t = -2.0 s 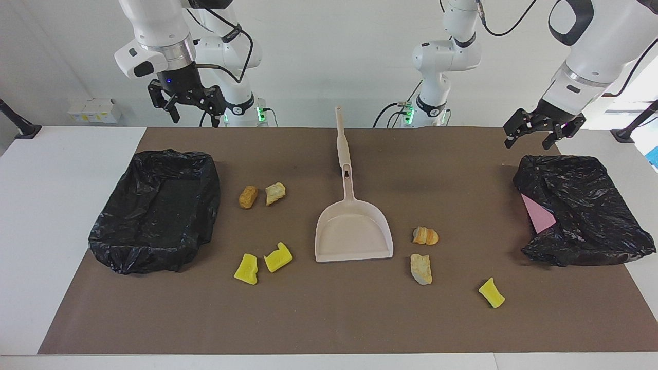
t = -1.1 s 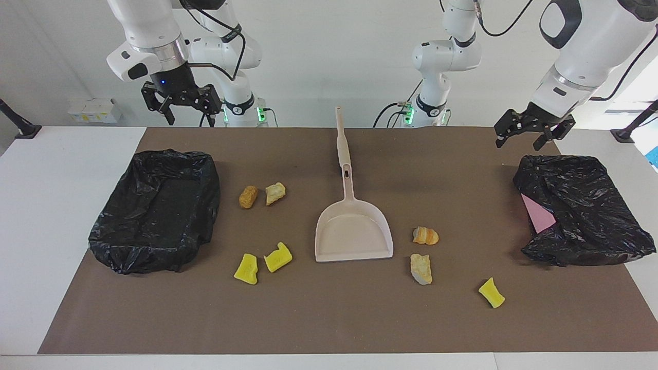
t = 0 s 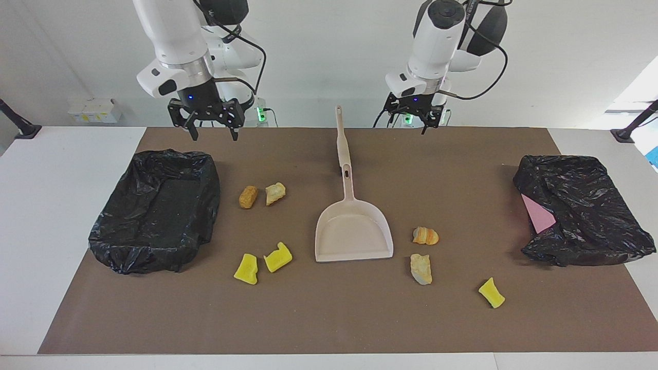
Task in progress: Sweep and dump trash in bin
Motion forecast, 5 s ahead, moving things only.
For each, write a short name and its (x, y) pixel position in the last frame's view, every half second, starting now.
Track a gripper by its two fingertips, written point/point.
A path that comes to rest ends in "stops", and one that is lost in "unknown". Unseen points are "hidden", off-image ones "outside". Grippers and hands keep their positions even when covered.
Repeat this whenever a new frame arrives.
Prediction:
pale pink dustpan: (353, 225) (353, 225) (353, 225) (353, 225) (353, 225) (353, 225) (352, 230) (343, 246) (335, 246) (333, 251) (338, 253)
beige hand brush with black bristles: (342, 142) (342, 142) hidden hidden hidden hidden hidden (408, 153) (428, 175) (463, 204) (494, 232)
robot's left gripper: (393, 123)/(422, 132) (357, 125)/(383, 132) (335, 131)/(359, 133) (331, 131)/(354, 132) (334, 132)/(351, 133) (341, 133)/(347, 133) (359, 126)/(365, 125) (390, 133)/(396, 131) (409, 150)/(416, 149) (454, 181)/(461, 181) (491, 212)/(500, 213)
robot's right gripper: (197, 138)/(233, 138) (263, 171)/(296, 170) (317, 191)/(348, 190) (339, 197)/(367, 196) (333, 193)/(360, 192) (337, 190)/(355, 189) (338, 194)/(347, 193) (312, 213)/(320, 209) (294, 222)/(299, 215) (291, 235)/(295, 227) (305, 239)/(308, 230)

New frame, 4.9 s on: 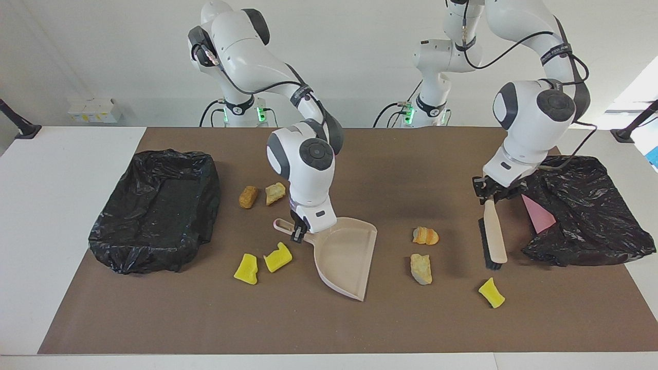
pale pink dustpan: (337, 254) (343, 246) (347, 239) (347, 238) (345, 237) (343, 236) stops
beige hand brush with black bristles: (492, 228) (505, 253) (513, 271) (496, 265) (447, 247) (393, 227) (372, 216) (390, 207) (426, 211) (417, 211) (382, 208)
small striped croissant: (426, 235) (426, 235) (426, 235) (426, 235) (413, 232) (387, 224) (386, 219) (387, 221) (387, 221) (382, 221) (355, 219)
large pale croissant piece: (421, 268) (421, 268) (421, 268) (421, 268) (408, 268) (380, 264) (376, 257) (372, 255) (366, 251) stops
yellow sponge piece with green backing: (491, 293) (491, 293) (494, 293) (481, 286) (435, 266) (375, 246) (345, 237) (345, 237) (344, 235) stops
robot's left gripper: (488, 207)/(496, 208) (502, 239)/(511, 240) (505, 244)/(514, 245) (476, 233)/(484, 234) (427, 217)/(434, 218) (385, 203)/(392, 205) (372, 194)/(379, 196) (387, 184)/(394, 185) (415, 192)/(421, 192) (378, 188)/(385, 188) (366, 188)/(372, 189)

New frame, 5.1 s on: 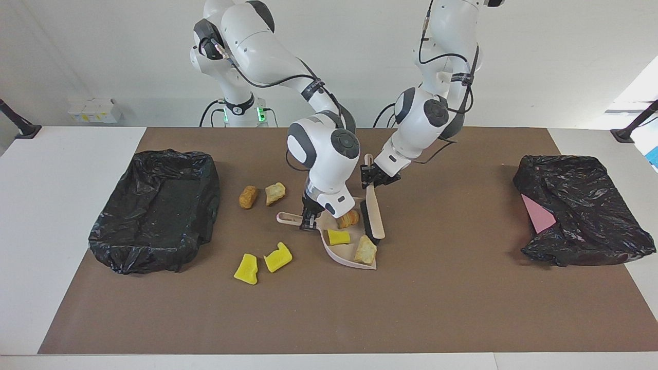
pale pink dustpan: (341, 231) (341, 231) (290, 220) (221, 199) (177, 189) (141, 186) (131, 184) (120, 170) (119, 161) (115, 158) (153, 178)
beige hand brush with black bristles: (372, 207) (390, 195) (391, 174) (367, 159) stops
small striped croissant: (347, 219) (347, 219) (301, 207) (236, 186) (194, 177) (158, 176) (151, 174) (158, 167) (189, 172) (186, 174) hidden
large pale croissant piece: (364, 250) (368, 250) (321, 241) (250, 218) (204, 207) (165, 205) (176, 223) stops
yellow sponge piece with green backing: (338, 236) (339, 237) (289, 227) (219, 206) (174, 196) (135, 193) (132, 189) (146, 180) (162, 186) (157, 189) hidden
robot's left gripper: (372, 185)/(378, 186) (388, 169)/(395, 169) (382, 155)/(389, 154) (357, 140)/(363, 140) (353, 144)/(359, 143) (352, 145)/(360, 144) (343, 138)/(368, 136) (385, 142)/(413, 142) (435, 152)/(463, 153) (488, 166)/(520, 168) (519, 169)/(552, 168)
robot's right gripper: (303, 229)/(303, 220) (300, 229)/(300, 221) (250, 218)/(252, 209) (178, 197)/(182, 188) (107, 187)/(112, 178) (73, 179)/(78, 171) (80, 167)/(85, 159) (73, 145)/(80, 138) (72, 126)/(80, 119) (57, 117)/(66, 111) (118, 144)/(129, 138)

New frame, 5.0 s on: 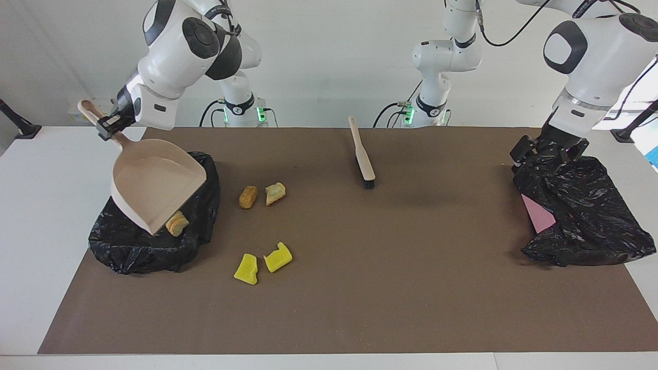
pale pink dustpan: (152, 178) (229, 214) (288, 234) (329, 251) (349, 254) (364, 255) (369, 253) stops
robot's left gripper: (519, 169)/(552, 168) (513, 150)/(545, 148) (509, 146)/(542, 145) (506, 146)/(540, 146) (500, 146)/(534, 146) (500, 147)/(535, 147) (500, 147)/(535, 147) (495, 162)/(529, 162) (459, 201)/(492, 205) (410, 212)/(441, 215) (363, 212)/(392, 213)
robot's right gripper: (118, 144)/(129, 138) (192, 172)/(203, 169) (267, 189)/(277, 188) (319, 207)/(330, 207) (352, 215)/(362, 216) (362, 213)/(371, 214) (361, 214)/(371, 214) (359, 201)/(383, 201) (352, 147)/(379, 145) (345, 133)/(369, 129) (342, 136)/(364, 133)

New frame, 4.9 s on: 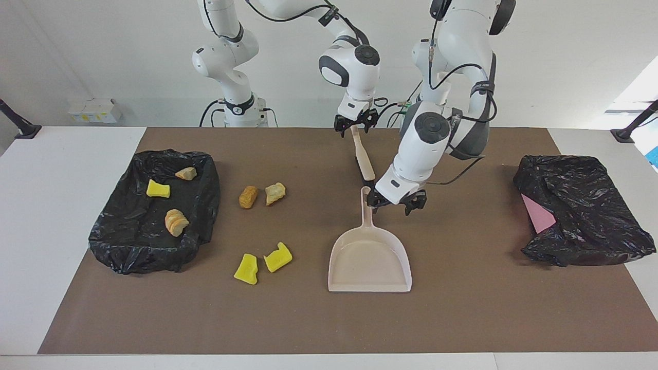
pale pink dustpan: (369, 253) (369, 253) (370, 253) (376, 248) (392, 235) (386, 214) (369, 201) (354, 195) stops
beige hand brush with black bristles: (363, 157) (363, 157) (362, 156) (347, 154) (296, 153) (253, 163) (233, 169) (239, 176) (266, 181) (298, 176) (321, 173)
golden brown nugget: (248, 196) (248, 196) (248, 196) (248, 196) (248, 196) (248, 196) (248, 196) (252, 196) (275, 195) (309, 191) (336, 191)
small pale bread chunk: (275, 193) (275, 193) (275, 193) (275, 193) (275, 193) (275, 193) (275, 193) (277, 193) (292, 191) (324, 187) (352, 185)
robot's left gripper: (375, 212)/(405, 213) (351, 211)/(379, 212) (359, 209)/(371, 209) (388, 202)/(397, 204) (428, 195)/(436, 202) (427, 185)/(432, 193) (405, 180)/(408, 188) (392, 177)/(395, 184) stops
robot's right gripper: (343, 136)/(365, 132) (346, 135)/(362, 132) (351, 134)/(357, 133) (346, 127)/(352, 127) (302, 123)/(309, 124) (259, 136)/(266, 139) (242, 143)/(249, 146) (252, 153)/(258, 155) (287, 150)/(294, 151) (318, 141)/(325, 142) (318, 144)/(325, 144)

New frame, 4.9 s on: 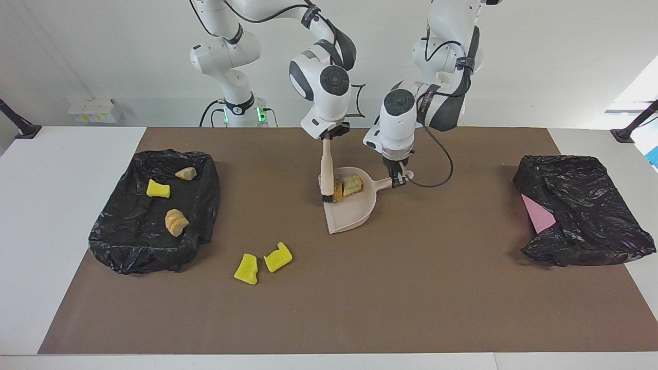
pale pink dustpan: (353, 197) (353, 197) (353, 198) (353, 199) (353, 199) (353, 201) (353, 202) (353, 203) (357, 206) (386, 212) (437, 210)
beige hand brush with black bristles: (327, 168) (287, 207) (255, 233) (225, 261) (231, 265) (279, 245) (319, 217) (323, 214) (321, 215) (326, 179) (337, 151)
golden brown nugget: (336, 191) (335, 191) (335, 192) (335, 193) (335, 193) (334, 195) (334, 196) (335, 197) (341, 201) (371, 206) (417, 204)
small pale bread chunk: (352, 185) (352, 185) (352, 186) (352, 187) (352, 187) (350, 188) (350, 189) (350, 189) (356, 192) (386, 198) (435, 197)
yellow sponge piece: (247, 269) (247, 269) (247, 269) (247, 269) (250, 268) (293, 244) (335, 214) (338, 212) (349, 218) (378, 224) (425, 223)
notched yellow sponge piece: (278, 258) (278, 258) (278, 258) (278, 258) (278, 258) (312, 239) (358, 205) (360, 205) (367, 207) (397, 214) (446, 214)
robot's left gripper: (392, 180)/(395, 187) (392, 180)/(395, 187) (392, 180)/(395, 187) (392, 180)/(395, 187) (392, 180)/(395, 187) (391, 179)/(394, 186) (389, 179)/(393, 186) (389, 179)/(393, 186) (395, 181)/(400, 188) (433, 191)/(437, 199) (487, 197)/(492, 205)
robot's right gripper: (321, 141)/(328, 141) (285, 174)/(293, 175) (236, 205)/(245, 205) (211, 226)/(219, 226) (226, 229)/(234, 228) (267, 212)/(275, 211) (300, 186)/(307, 183) (315, 179)/(322, 177) (310, 186)/(318, 185) (323, 146)/(330, 146) (336, 114)/(343, 114)

